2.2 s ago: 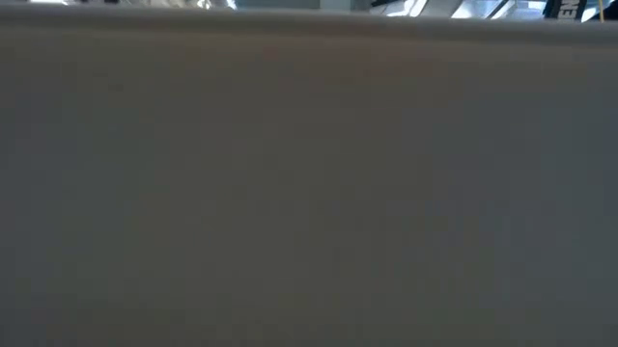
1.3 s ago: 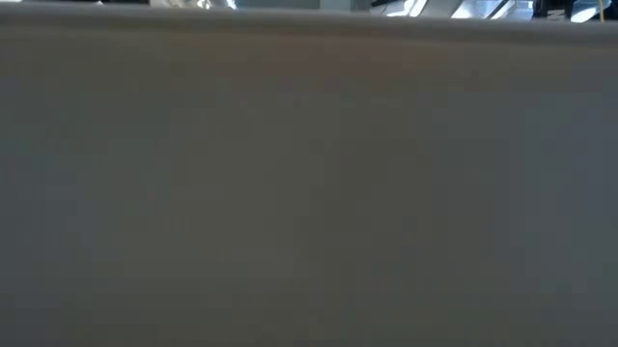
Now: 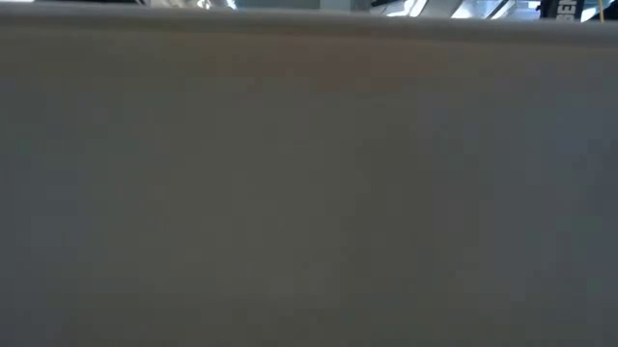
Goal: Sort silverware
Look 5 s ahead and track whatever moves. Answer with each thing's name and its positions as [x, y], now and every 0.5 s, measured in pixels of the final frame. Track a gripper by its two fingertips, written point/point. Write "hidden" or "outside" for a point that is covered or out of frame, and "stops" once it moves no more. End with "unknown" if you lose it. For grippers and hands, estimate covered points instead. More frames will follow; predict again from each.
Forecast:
robot's left gripper: [261, 214]/[261, 214] [275, 203]/[274, 203] [275, 218]/[265, 215] [293, 237]/[278, 237] [291, 243]/[275, 246] [280, 250]/[275, 252] [290, 241]/[286, 241] [300, 221]/[298, 220] [304, 153]/[302, 152] [276, 61]/[274, 56] outside
robot's right gripper: [404, 235]/[404, 235] [404, 236]/[404, 236] [404, 236]/[404, 236] [404, 236]/[404, 236] [404, 236]/[404, 236] [405, 235]/[405, 235] [379, 194]/[379, 194] [376, 167]/[376, 167] [382, 124]/[382, 124] [398, 92]/[398, 92] [401, 101]/[401, 101]

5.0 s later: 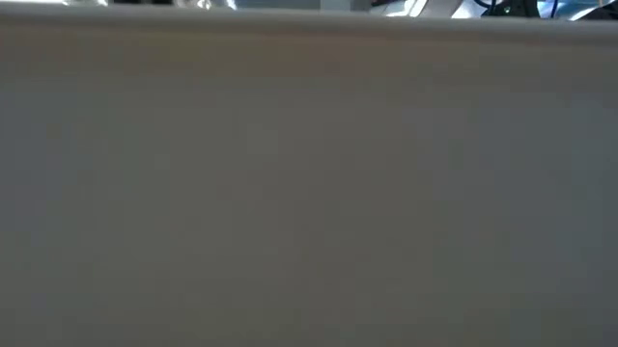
robot's right gripper: [401, 101]/[401, 101] [402, 105]/[402, 105] [403, 109]/[403, 109] [403, 110]/[403, 110] [402, 103]/[402, 103] [403, 93]/[403, 93] [486, 107]/[486, 107] [595, 104]/[595, 104] [585, 104]/[585, 104] [594, 111]/[594, 111] [588, 113]/[588, 113]

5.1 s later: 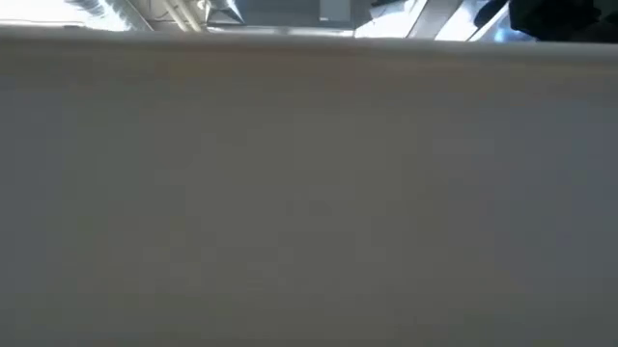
white plastic tray: [309, 193] [317, 212] [321, 212] [325, 211] [326, 211] [326, 211] [326, 211] [325, 211] [317, 208] [306, 206] [306, 206]
robot's left gripper: outside [11, 215]/outside [188, 172]/[164, 193] [168, 29]/[149, 1] outside outside [170, 49]/[170, 49] [184, 67]/[183, 67] [184, 70]/[184, 70] [183, 67]/[183, 67] [174, 64]/[174, 64]
robot's right gripper: [579, 111]/[579, 111] [521, 68]/[521, 68] [508, 41]/[508, 41] [517, 51]/[517, 51] [507, 73]/[507, 73] [423, 120]/[423, 120] [439, 190]/[439, 190] [435, 219]/[435, 219] [413, 220]/[413, 220] [371, 184]/[371, 184] [356, 101]/[356, 101]

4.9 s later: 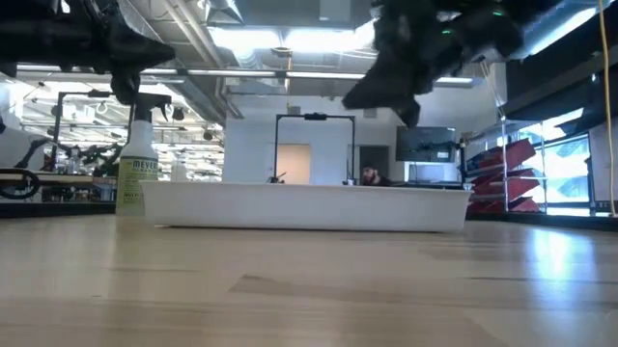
robot's left gripper: [178, 60]/[178, 60] [168, 77]/[168, 77] [157, 117]/[157, 117] [154, 120]/[154, 120] [161, 92]/[161, 92] [163, 100]/[163, 100] [165, 107]/[165, 107] stops
robot's right gripper: [346, 105]/[346, 105] [409, 90]/[409, 90] [434, 91]/[434, 91] [475, 95]/[475, 95] [476, 96]/[476, 96] [472, 99]/[472, 99] stops

